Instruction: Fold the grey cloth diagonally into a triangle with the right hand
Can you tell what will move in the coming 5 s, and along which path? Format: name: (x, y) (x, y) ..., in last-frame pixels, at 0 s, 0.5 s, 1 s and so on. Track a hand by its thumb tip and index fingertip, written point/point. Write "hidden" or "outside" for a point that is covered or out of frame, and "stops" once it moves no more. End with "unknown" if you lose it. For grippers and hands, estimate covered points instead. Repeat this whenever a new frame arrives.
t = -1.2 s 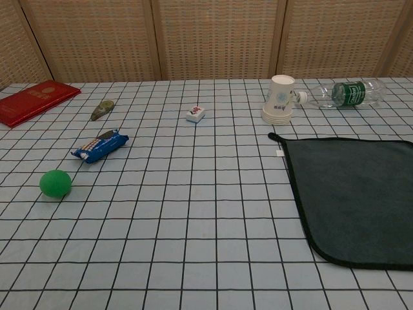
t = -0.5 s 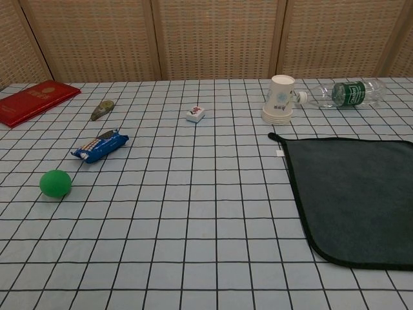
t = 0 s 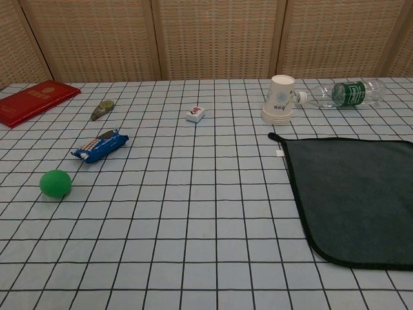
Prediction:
grey and yellow cloth: (377, 199) (377, 199) (377, 199) (374, 196) (368, 197) (357, 195) (344, 188) (339, 179) (336, 175) stops
right robot hand: outside outside outside outside outside (398, 190)/(395, 185) (361, 164)/(354, 160) (330, 150)/(323, 146) (315, 147)/(309, 142) (309, 146)/(290, 122) (332, 143)/(292, 83)

